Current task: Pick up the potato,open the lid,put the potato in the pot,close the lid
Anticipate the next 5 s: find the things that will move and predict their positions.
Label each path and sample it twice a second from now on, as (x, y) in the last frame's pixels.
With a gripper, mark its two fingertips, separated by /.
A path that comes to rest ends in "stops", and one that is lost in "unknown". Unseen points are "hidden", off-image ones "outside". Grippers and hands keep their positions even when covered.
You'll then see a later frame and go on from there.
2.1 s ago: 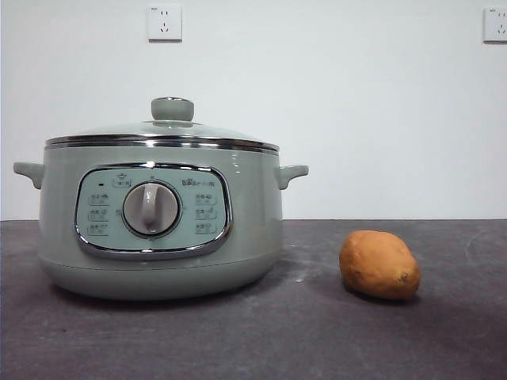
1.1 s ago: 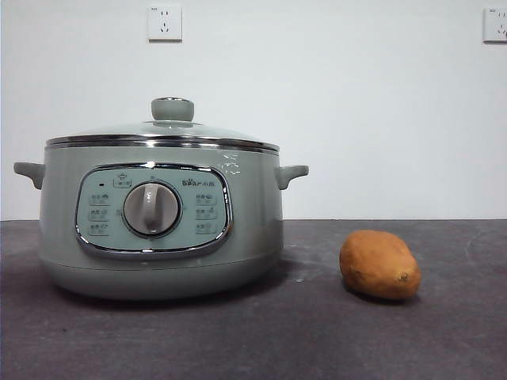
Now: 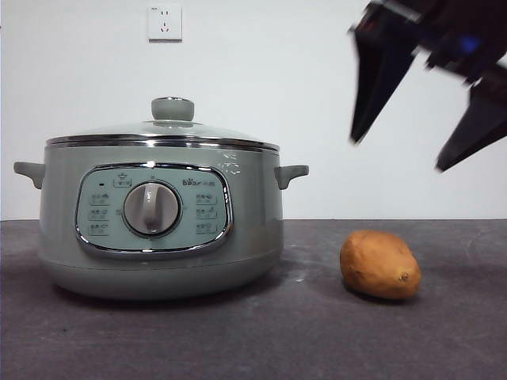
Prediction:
orange-brown potato: (380, 265) (380, 265) (394, 239) (460, 161) (471, 158) (468, 156) (451, 143) (301, 78) (191, 130) hidden hidden
glass pot lid with knob: (163, 131) (163, 131) (163, 131) (163, 131) (163, 131) (155, 106) (125, 16) hidden hidden hidden hidden
left gripper: outside outside outside (107, 59)/(146, 30) (155, 116)/(198, 103) (155, 118)/(195, 114) outside outside outside outside outside
right gripper: (354, 142)/(439, 169) (330, 256)/(411, 261) (353, 237)/(422, 232) (413, 160)/(487, 149) (425, 159)/(499, 146) (422, 157)/(496, 144) (406, 142)/(479, 130) (267, 68)/(332, 80) (161, 121)/(218, 129) (132, 183)/(193, 188) (155, 125)/(220, 141)

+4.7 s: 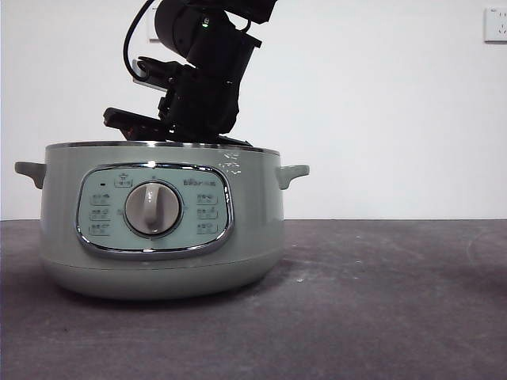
glass pot lid with knob: hidden hidden (140, 77) (161, 109) (165, 129) stops
left gripper: outside outside (132, 50)/(174, 52) (153, 90)/(193, 89) (156, 116)/(197, 113) (148, 116)/(200, 110) (109, 21)/(155, 16) outside outside outside outside
right gripper: (131, 199)/(194, 206) (170, 81)/(235, 102) outside outside outside outside outside (452, 0)/(475, 9) outside outside outside

